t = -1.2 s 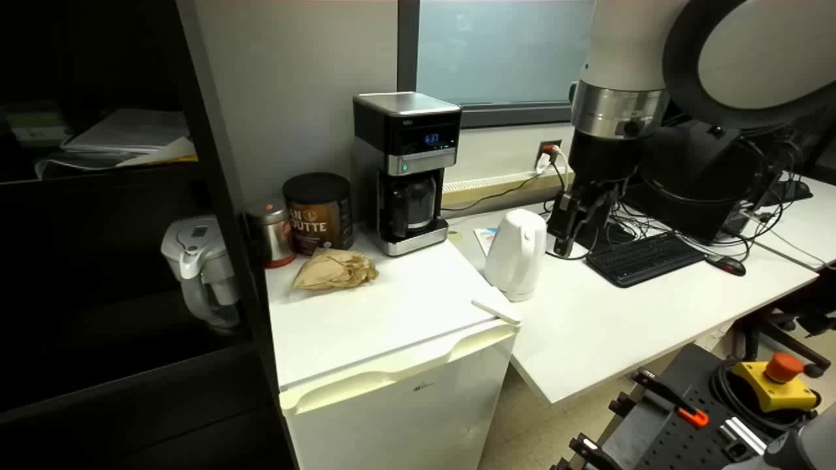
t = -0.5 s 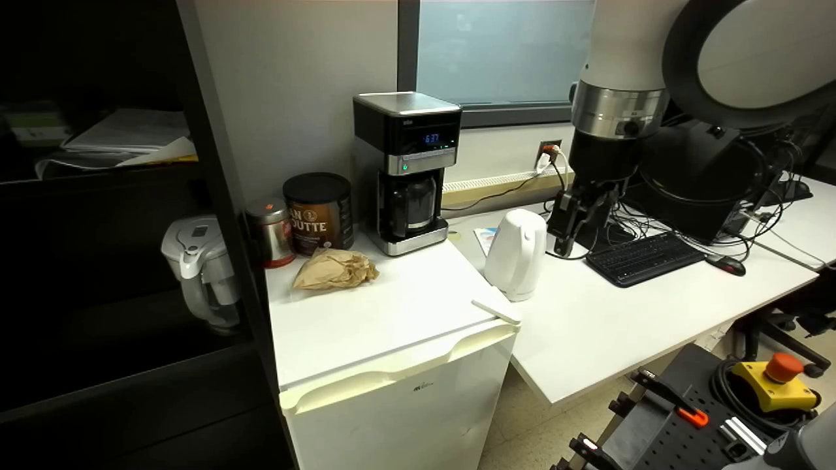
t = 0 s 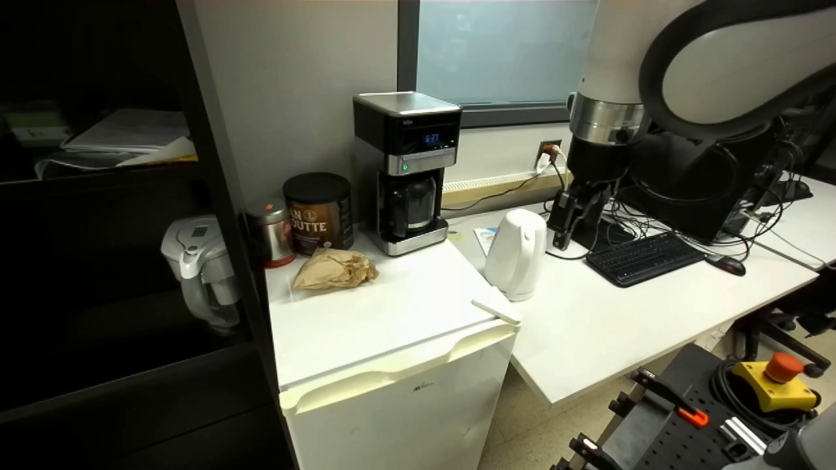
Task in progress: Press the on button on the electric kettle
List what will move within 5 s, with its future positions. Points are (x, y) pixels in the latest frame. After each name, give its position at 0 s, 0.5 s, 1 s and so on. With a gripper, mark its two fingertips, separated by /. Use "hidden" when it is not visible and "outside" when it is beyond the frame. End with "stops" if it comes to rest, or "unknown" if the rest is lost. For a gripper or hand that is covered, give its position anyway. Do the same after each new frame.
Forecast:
gripper: (590, 221)/(560, 245) (571, 222)/(550, 237) (547, 227)/(542, 231) (542, 227)/(542, 227) (541, 228)/(541, 228) (539, 228)/(538, 228) (534, 230)/(534, 230) stops

